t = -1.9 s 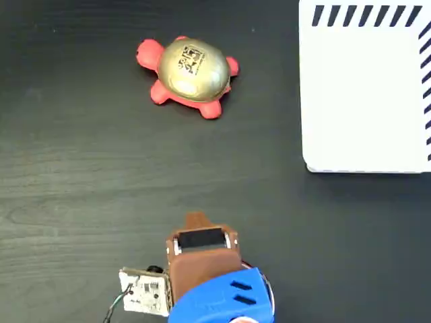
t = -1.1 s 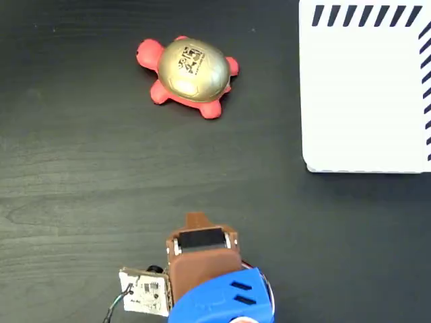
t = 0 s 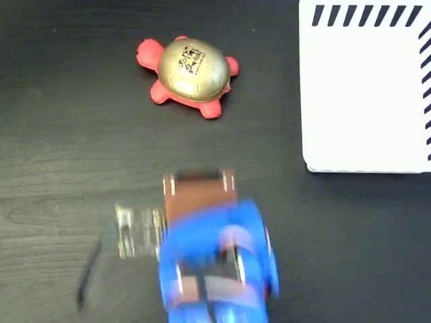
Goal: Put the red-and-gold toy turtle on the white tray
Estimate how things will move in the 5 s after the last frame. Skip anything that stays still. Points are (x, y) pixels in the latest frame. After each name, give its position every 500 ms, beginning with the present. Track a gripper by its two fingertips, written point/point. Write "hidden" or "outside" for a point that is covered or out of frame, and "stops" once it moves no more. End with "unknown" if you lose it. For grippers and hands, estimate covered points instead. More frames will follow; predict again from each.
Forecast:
brown robot gripper: (197, 183)/(197, 191) (186, 108)/(185, 122) (180, 56)/(177, 86) (182, 51)/(176, 97) (186, 48)/(178, 104) (192, 47)/(183, 110) (195, 45)/(185, 114) (194, 44)/(183, 114) (194, 44)/(184, 108) (197, 47)/(187, 100) (200, 46)/(190, 100)

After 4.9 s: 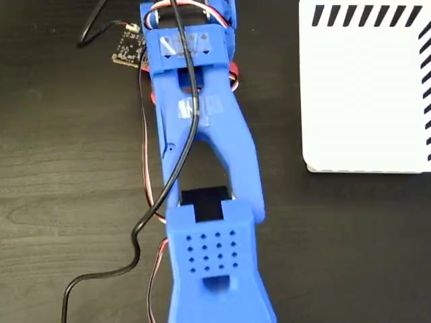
red-and-gold toy turtle: (189, 78) hidden hidden (364, 50) (378, 57) (377, 68) (377, 70) (377, 77) (377, 81) stops
brown robot gripper: (197, 48)/(188, 102) (216, 30)/(207, 87) (267, 18)/(256, 78) (375, 23)/(354, 80) (392, 31)/(369, 85) (391, 42)/(369, 95) (398, 46)/(373, 112) (397, 46)/(371, 116) (356, 36)/(336, 95) (284, 18)/(273, 54) (219, 14)/(218, 31)

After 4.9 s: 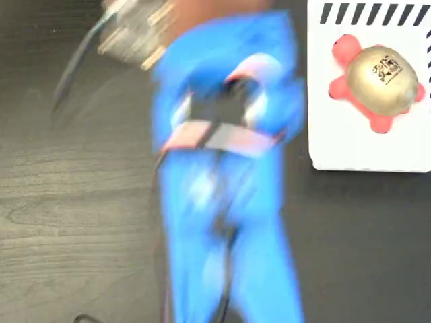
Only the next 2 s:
brown robot gripper: (221, 1)/(219, 19) (209, 93)/(209, 106) (198, 185)/(199, 194) (199, 204)/(200, 212) (201, 211)/(202, 218)

